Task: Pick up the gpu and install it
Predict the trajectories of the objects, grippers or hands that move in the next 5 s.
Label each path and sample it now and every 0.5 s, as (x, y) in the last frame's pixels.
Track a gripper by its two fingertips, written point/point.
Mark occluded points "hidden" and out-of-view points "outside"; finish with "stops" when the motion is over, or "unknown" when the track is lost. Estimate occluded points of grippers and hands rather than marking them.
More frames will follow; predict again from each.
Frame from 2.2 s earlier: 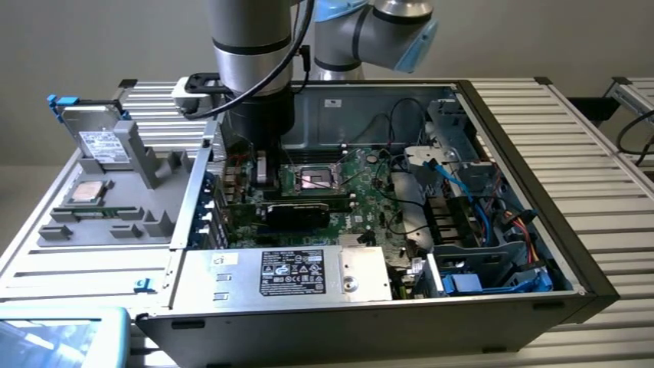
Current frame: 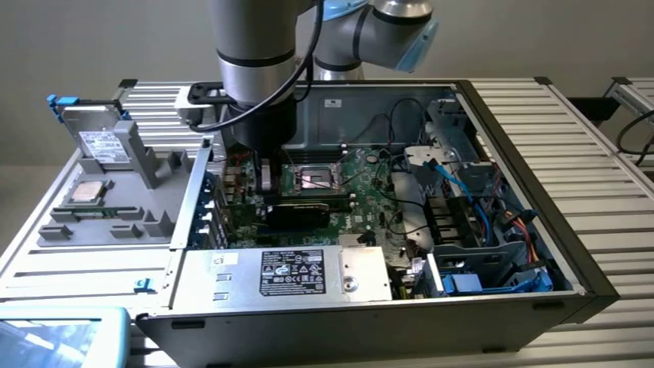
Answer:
gripper: (273, 200)/(273, 201) (274, 201)/(274, 202) (274, 204)/(274, 205) (274, 205)/(274, 206) (280, 199)/(280, 200) (286, 199)/(286, 199) (290, 199)/(290, 200) (291, 202)/(291, 203) (291, 205)/(291, 206) (291, 203)/(291, 204) (289, 193)/(289, 194)

